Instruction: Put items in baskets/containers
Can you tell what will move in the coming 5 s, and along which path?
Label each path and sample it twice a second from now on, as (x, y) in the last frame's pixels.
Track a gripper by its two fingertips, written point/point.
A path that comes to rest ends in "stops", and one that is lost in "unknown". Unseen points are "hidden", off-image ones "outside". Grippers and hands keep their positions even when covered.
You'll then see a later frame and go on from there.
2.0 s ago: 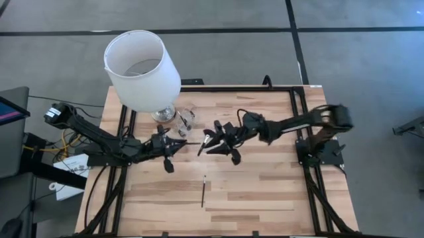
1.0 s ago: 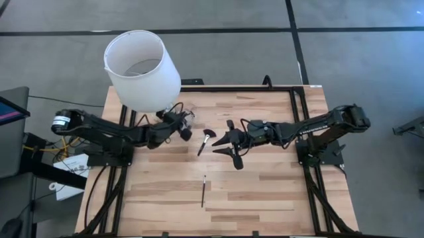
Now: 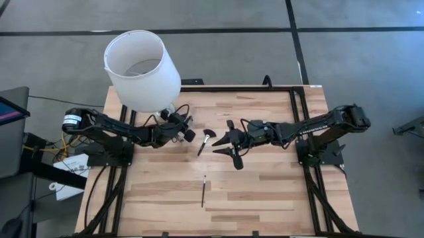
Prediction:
thin black makeup brush: (203, 191) (203, 191) (203, 191) (203, 190) (202, 188) (198, 186) (193, 181) (191, 178) (191, 177) (195, 170) (195, 159)
robot's left gripper: (189, 114)/(191, 117) (188, 120)/(191, 124) (189, 137)/(191, 142) (189, 137)/(190, 142) (190, 141)/(192, 145) (191, 174)/(191, 178) (190, 178)/(191, 184) (190, 179)/(191, 183) (191, 179)/(191, 180) (194, 176)/(194, 176) (194, 159)/(194, 160)
robot's right gripper: (213, 151)/(212, 146) (213, 161)/(212, 155) (203, 189)/(198, 180) (206, 191)/(201, 184) (207, 188)/(206, 187) (199, 184)/(199, 184) (197, 180)/(197, 179) (194, 178)/(194, 177) (194, 178)/(194, 177) (196, 172)/(195, 168) (219, 162)/(218, 157)

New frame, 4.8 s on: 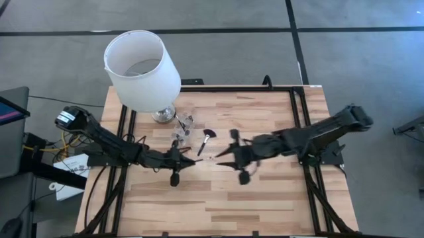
thin black makeup brush: (198, 161) (191, 156) (194, 155) (193, 156) (193, 156) (197, 152) (193, 127) (187, 128) (181, 129) (181, 126) (181, 125)
robot's left gripper: (195, 164)/(195, 165) (193, 157)/(193, 157) (196, 157)/(196, 157) (195, 157)/(195, 158) (195, 156)/(195, 158) (193, 146)/(194, 151) (190, 155)/(191, 160) (182, 167)/(182, 167) (182, 167)/(182, 167) (183, 165)/(183, 165) (183, 164)/(184, 165)
robot's right gripper: (214, 163)/(213, 157) (208, 154)/(208, 148) (196, 160)/(194, 155) (195, 160)/(194, 156) (195, 158)/(194, 156) (196, 152)/(196, 152) (196, 126)/(196, 125) (182, 122)/(183, 122) (184, 125)/(185, 122) (201, 134)/(201, 126) (212, 151)/(210, 146)

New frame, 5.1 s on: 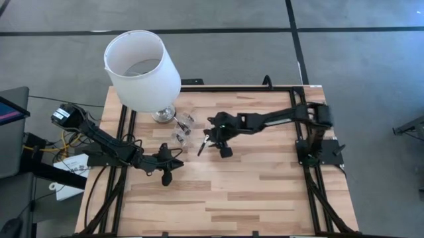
fan makeup brush: (206, 141) (205, 145) (203, 150) (202, 162) (201, 168) (200, 167) (200, 167) (200, 162) (199, 145) (198, 134) (198, 136)
robot's left gripper: (184, 164)/(184, 165) (184, 163)/(184, 164) (184, 163)/(184, 164) (185, 163)/(185, 165) (188, 165)/(189, 171) (193, 166)/(194, 172) (193, 169)/(193, 170) (195, 166)/(195, 168) (189, 144)/(189, 146) (188, 139)/(189, 140) (189, 140)/(189, 141)
robot's right gripper: (209, 147)/(207, 142) (203, 146)/(202, 141) (202, 157)/(202, 153) (200, 172)/(200, 171) (198, 169)/(198, 168) (197, 169)/(196, 168) (197, 169)/(197, 167) (206, 164)/(205, 157) (216, 153)/(218, 146) (196, 140)/(198, 134) (194, 138)/(195, 133)

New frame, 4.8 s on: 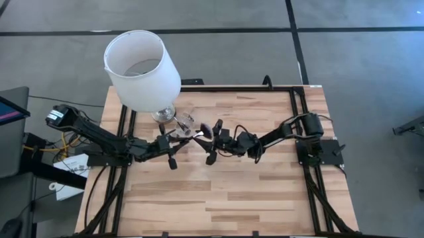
fan makeup brush: (198, 135) (198, 138) (199, 133) (200, 117) (190, 115) (190, 117) stops
robot's left gripper: (189, 139)/(189, 141) (189, 141)/(190, 143) (188, 141)/(190, 146) (188, 153)/(189, 159) (185, 152)/(185, 153) (183, 152)/(183, 152) (183, 151)/(183, 151) (177, 144)/(177, 144) (160, 132)/(160, 132) (157, 130)/(157, 130) (161, 136)/(161, 136)
robot's right gripper: (193, 138)/(195, 132) (194, 137)/(194, 135) (194, 138)/(195, 136) (199, 116)/(200, 115) (185, 112)/(186, 110) (188, 110)/(189, 108) (188, 114)/(191, 109) (215, 113)/(218, 106) (252, 131)/(253, 125) (273, 140)/(272, 133) (268, 145)/(268, 139)

